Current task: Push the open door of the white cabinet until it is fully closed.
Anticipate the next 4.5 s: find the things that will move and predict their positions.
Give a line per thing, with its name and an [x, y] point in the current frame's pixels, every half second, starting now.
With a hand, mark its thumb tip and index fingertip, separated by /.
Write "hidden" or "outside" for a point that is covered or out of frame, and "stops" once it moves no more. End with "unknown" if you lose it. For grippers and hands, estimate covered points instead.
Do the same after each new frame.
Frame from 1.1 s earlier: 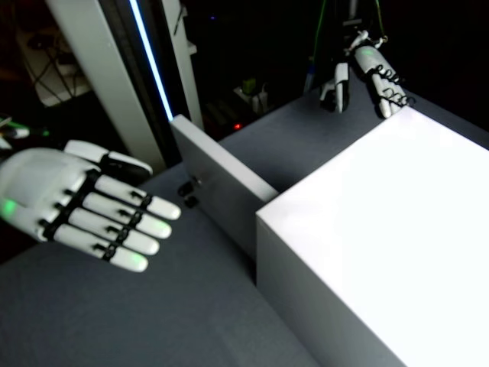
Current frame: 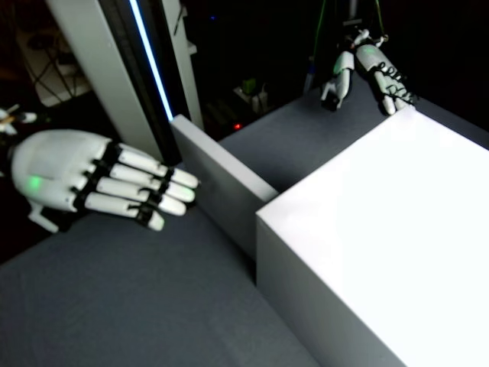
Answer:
white cabinet door: [222, 189] [237, 182] [254, 176] [280, 174] [295, 174] [302, 176] [318, 181] hidden hidden hidden
left robot hand: [159, 167]/[197, 183] [175, 163]/[213, 175] [192, 158]/[233, 167] [219, 154]/[267, 161] [237, 154]/[285, 159] [251, 156]/[294, 159] [268, 157]/[308, 152] [281, 158]/[322, 155] [283, 162]/[329, 159] [277, 148]/[320, 145]
right robot hand: [335, 108]/[391, 113] [336, 107]/[394, 111] [337, 107]/[397, 110] stops

